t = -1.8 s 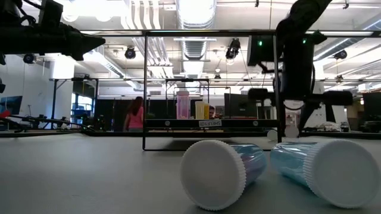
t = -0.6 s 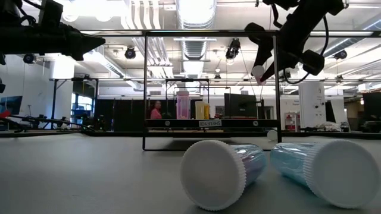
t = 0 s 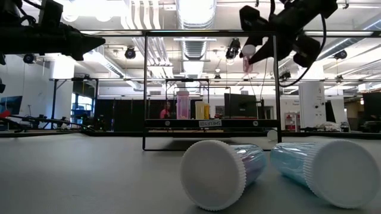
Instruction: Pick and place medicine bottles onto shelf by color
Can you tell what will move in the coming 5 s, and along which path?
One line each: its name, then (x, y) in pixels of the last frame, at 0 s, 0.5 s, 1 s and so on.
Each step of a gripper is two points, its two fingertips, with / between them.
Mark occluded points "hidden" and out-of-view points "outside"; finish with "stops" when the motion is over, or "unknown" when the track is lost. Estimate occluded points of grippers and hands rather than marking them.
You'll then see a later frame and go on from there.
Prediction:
pink medicine bottle: (248, 59) (251, 55) (241, 57) (230, 64) (228, 76) (227, 88) (222, 96) (215, 101) (213, 101) (213, 101) (216, 101)
right gripper: (240, 56)/(249, 62) (242, 52)/(253, 56) (233, 53)/(243, 55) (222, 59)/(230, 60) (219, 72)/(225, 72) (218, 86)/(221, 85) (213, 94)/(216, 93) (206, 97)/(210, 97) (204, 97)/(209, 96) (204, 97)/(209, 96) (208, 96)/(212, 95)

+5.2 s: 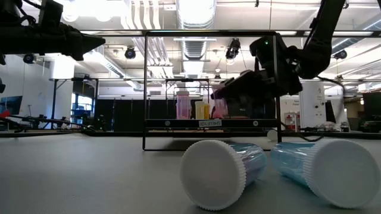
pink medicine bottle: (220, 102) (222, 104) (224, 106) (227, 106) (227, 106) (230, 106) stops
right gripper: (211, 96)/(216, 95) (213, 100)/(218, 99) (214, 102)/(219, 101) (214, 102)/(221, 101) (214, 98)/(220, 97) (218, 97)/(225, 96) (220, 98)/(229, 97) (222, 96)/(232, 96) (225, 94)/(235, 96) stops

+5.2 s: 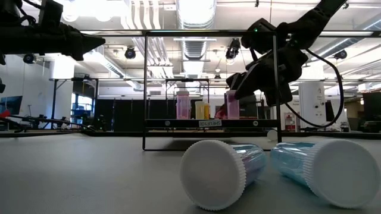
pink medicine bottle: (233, 106) (227, 102) (213, 105) stops
right gripper: (228, 94)/(235, 98) (224, 89)/(230, 93) (210, 93)/(214, 97) (206, 95)/(210, 98) (206, 95)/(211, 98) (207, 95)/(213, 100) (211, 95)/(219, 99) (235, 93)/(248, 89) (285, 90)/(305, 84) (327, 100)/(345, 96) (369, 112)/(380, 111)

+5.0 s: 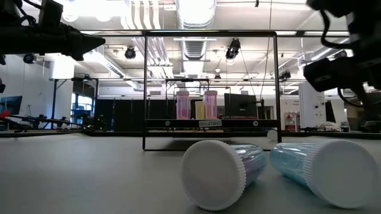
orange medicine bottle: hidden hidden hidden hidden hidden hidden hidden hidden (276, 91) (249, 100) (239, 106)
right gripper: (369, 112)/(380, 111) outside outside outside outside outside outside outside (269, 90)/(280, 92) (244, 99)/(248, 101) (235, 105)/(239, 107)

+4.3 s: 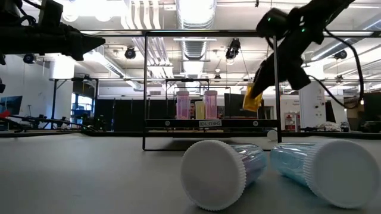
orange medicine bottle: (253, 97) (243, 104) (233, 110) (229, 111) (226, 112) (224, 112) stops
right gripper: (248, 97)/(252, 98) (239, 103)/(243, 104) (230, 109)/(233, 111) (226, 111)/(228, 113) (223, 112)/(225, 114) (221, 111)/(223, 113) (220, 111)/(221, 113) (220, 111)/(222, 113) (230, 109)/(232, 110) (240, 108)/(243, 107) (247, 112)/(256, 112)

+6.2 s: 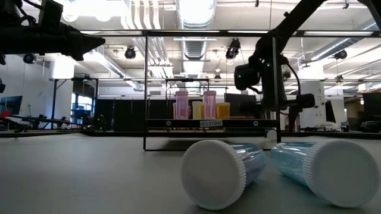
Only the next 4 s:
pale yellow medicine bottle: (272, 135) (272, 135) (271, 133) (269, 127) (264, 105) (244, 81) (235, 82) (235, 88) (236, 97)
right gripper: (260, 134)/(291, 134) (260, 137)/(283, 138) (262, 136)/(278, 137) (262, 129)/(275, 130) (257, 105)/(268, 107) (237, 76)/(247, 77) (226, 74)/(233, 74) (226, 81)/(231, 78) (227, 89)/(231, 87)

